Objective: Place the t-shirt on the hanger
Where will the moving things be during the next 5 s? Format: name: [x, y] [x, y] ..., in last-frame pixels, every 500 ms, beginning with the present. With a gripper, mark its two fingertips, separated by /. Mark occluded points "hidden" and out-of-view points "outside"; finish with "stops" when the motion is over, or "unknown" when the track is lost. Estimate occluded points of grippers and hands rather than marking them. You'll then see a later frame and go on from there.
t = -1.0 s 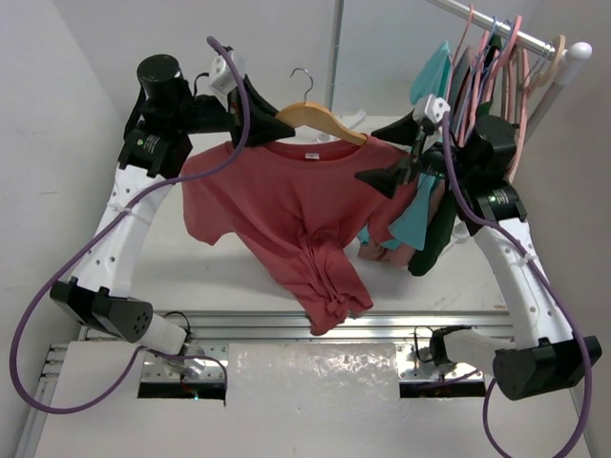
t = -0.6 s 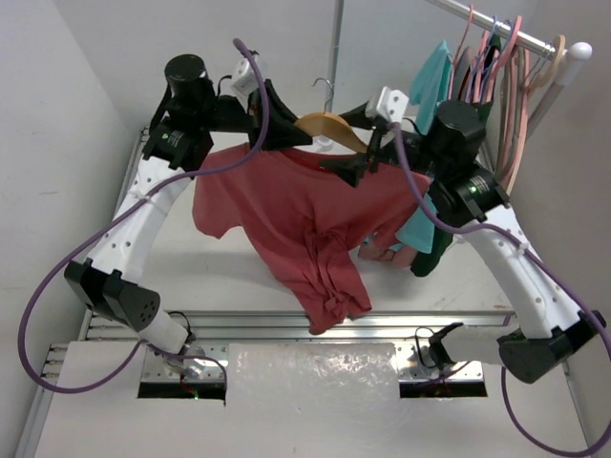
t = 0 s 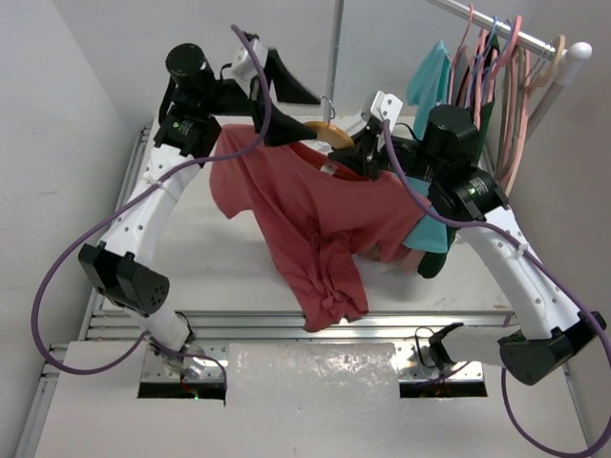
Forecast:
red t-shirt: [313, 212] [335, 189] [361, 152] [369, 155] [366, 137] [368, 143] [367, 144] [366, 149] [371, 156] [375, 149] [375, 149]
wooden hanger: [323, 137] [346, 102] [389, 51] [404, 43] [417, 26] [420, 34] [420, 41] [423, 48] [423, 59] stops
left gripper: [321, 102]/[317, 135] [244, 61]/[277, 84] [212, 167]/[231, 184] [211, 183]/[228, 199] [214, 192]/[234, 207] [216, 196]/[239, 209] [216, 196]/[239, 209] [208, 189]/[229, 204] [192, 185]/[211, 203] [172, 198]/[193, 210] [143, 225]/[174, 219]
right gripper: [336, 148]/[328, 156] [355, 114]/[349, 118] [395, 56]/[389, 59] [404, 47]/[399, 50] [417, 33]/[411, 37] [422, 39]/[416, 43] [421, 55]/[410, 65] [401, 95]/[374, 108] [412, 166]/[390, 176] [426, 240]/[408, 251] [455, 281]/[432, 281]

